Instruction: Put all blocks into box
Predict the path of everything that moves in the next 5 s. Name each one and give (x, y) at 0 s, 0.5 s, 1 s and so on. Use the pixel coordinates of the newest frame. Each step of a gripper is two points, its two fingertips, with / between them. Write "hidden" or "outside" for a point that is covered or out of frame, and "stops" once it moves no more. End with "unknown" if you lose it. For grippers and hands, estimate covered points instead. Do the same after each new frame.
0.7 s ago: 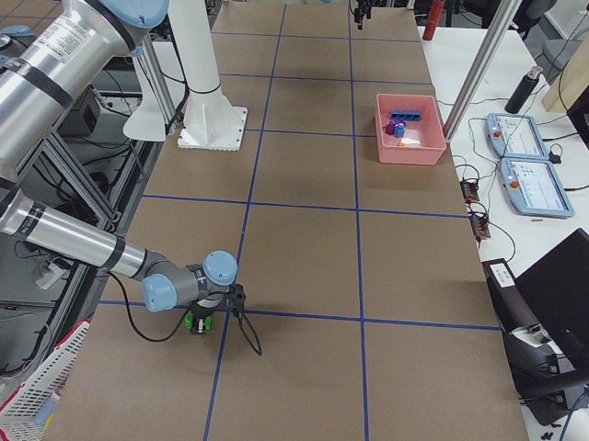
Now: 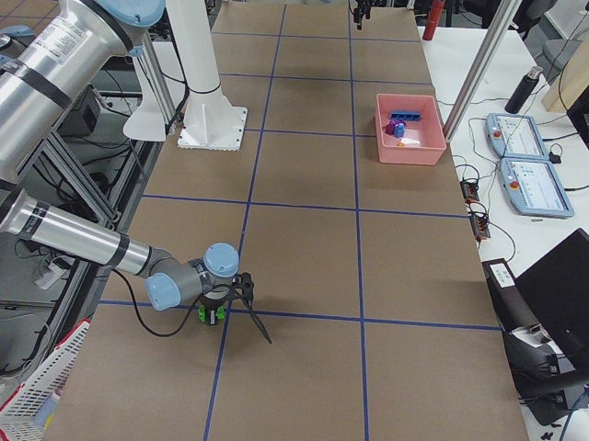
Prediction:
green block: (212, 314) (270, 285) (327, 249) (383, 199) (405, 153) (414, 122) (412, 133) (410, 143) (412, 144) (412, 144) hidden
robot's left gripper: (367, 18)/(359, 28) (360, 17)/(353, 27) (353, 11)/(346, 21) outside outside outside outside outside outside outside outside
robot's right gripper: (208, 308)/(208, 318) (251, 287)/(252, 297) (326, 246)/(328, 256) (379, 197)/(381, 205) (402, 152)/(404, 160) (410, 119)/(411, 125) (412, 109)/(413, 115) (412, 102)/(414, 117) (413, 102)/(417, 118) (409, 137)/(416, 156) (392, 191)/(400, 215)

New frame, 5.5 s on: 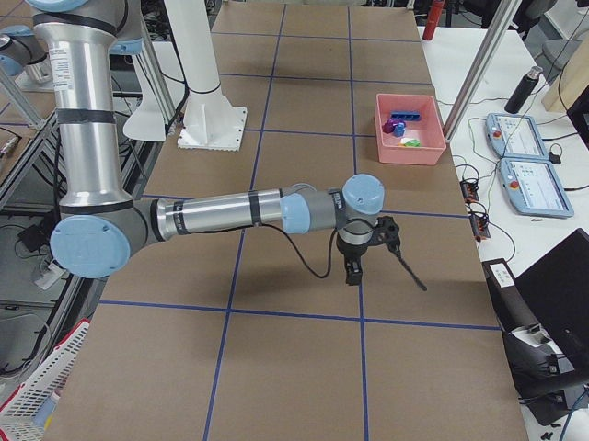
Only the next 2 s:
robot's right gripper: (343, 252)/(348, 281) (298, 275)/(299, 306) (296, 273)/(297, 304) stops

